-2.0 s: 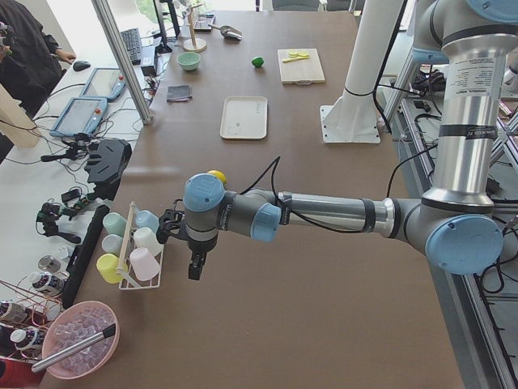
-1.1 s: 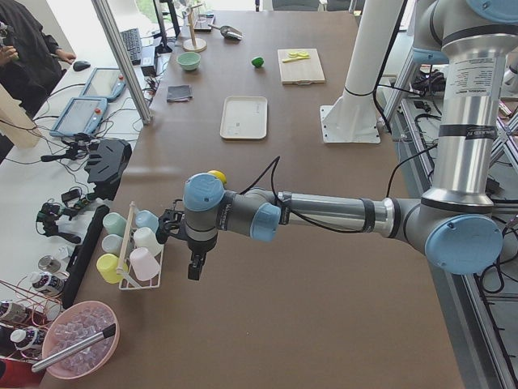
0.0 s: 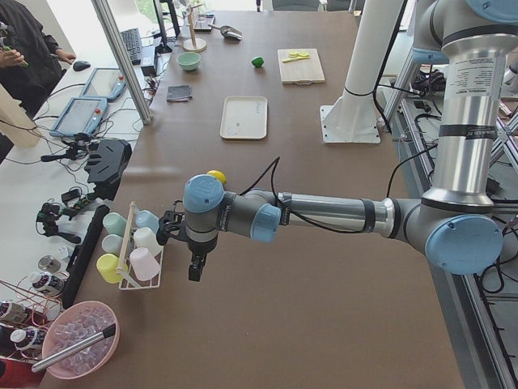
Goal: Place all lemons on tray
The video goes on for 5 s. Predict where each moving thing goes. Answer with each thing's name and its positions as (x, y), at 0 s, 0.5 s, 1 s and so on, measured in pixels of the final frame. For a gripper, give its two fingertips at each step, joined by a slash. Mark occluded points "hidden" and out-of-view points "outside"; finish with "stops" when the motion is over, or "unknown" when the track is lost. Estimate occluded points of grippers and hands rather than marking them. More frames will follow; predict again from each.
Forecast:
robot's left gripper: (197, 277)/(205, 249) (198, 277)/(206, 249) (194, 269)/(203, 241) (182, 252)/(195, 227) (176, 224)/(188, 200) (180, 209)/(191, 186) (185, 201)/(193, 179) (189, 189)/(196, 168) (192, 182)/(198, 162) (192, 179)/(199, 159) (194, 177)/(200, 157)
robot's right gripper: (258, 13)/(259, 8) (258, 13)/(259, 8) (255, 11)/(255, 6) (245, 13)/(244, 8) (244, 22)/(241, 16) (242, 36)/(239, 30) (245, 50)/(243, 44) (251, 57)/(250, 51) (257, 63)/(255, 56) (259, 66)/(257, 59) (259, 67)/(257, 63)

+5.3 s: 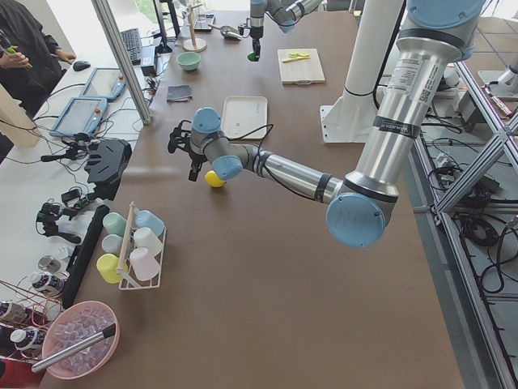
yellow lemon: (215, 178) (215, 178) (216, 179) (216, 178) (215, 171) (215, 165) (215, 157) (224, 140) (233, 123) (238, 118) (241, 123)
robot's left gripper: (193, 179)/(200, 159) (201, 178)/(208, 160) (210, 178)/(218, 162) (209, 185)/(219, 170) (209, 187)/(218, 172) (211, 182)/(217, 170) (207, 163)/(213, 151) (216, 136)/(219, 124) (232, 121)/(233, 109) (236, 124)/(236, 112) (238, 129)/(239, 117)
robot's right gripper: (255, 62)/(253, 58) (250, 54)/(249, 51) (249, 55)/(249, 51) (249, 57)/(249, 53) (250, 58)/(250, 54) (251, 60)/(251, 57) (251, 62)/(251, 58) (253, 70)/(253, 66) (246, 87)/(246, 83) (240, 102)/(241, 97) (242, 108)/(243, 103)

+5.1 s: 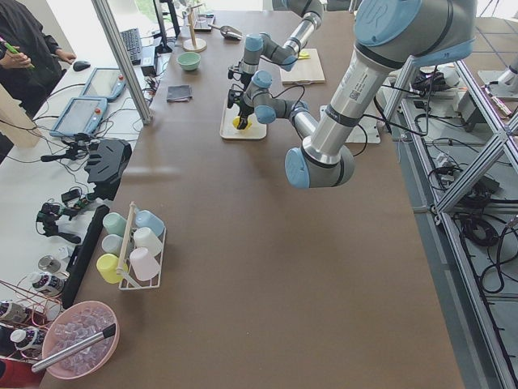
robot's left gripper: (238, 129)/(239, 118) (238, 128)/(239, 116) (229, 124)/(231, 108) (213, 136)/(220, 121) (197, 166)/(206, 150) (189, 211)/(200, 192) (181, 256)/(195, 233) (201, 278)/(211, 249) (206, 282)/(213, 252) stops
robot's right gripper: (242, 108)/(243, 103) (244, 111)/(245, 105) (241, 108)/(242, 100) (233, 88)/(233, 81) (230, 72)/(229, 65) (231, 56)/(231, 49) (242, 27)/(240, 20) (257, 14)/(257, 8) (263, 11)/(263, 5) stops

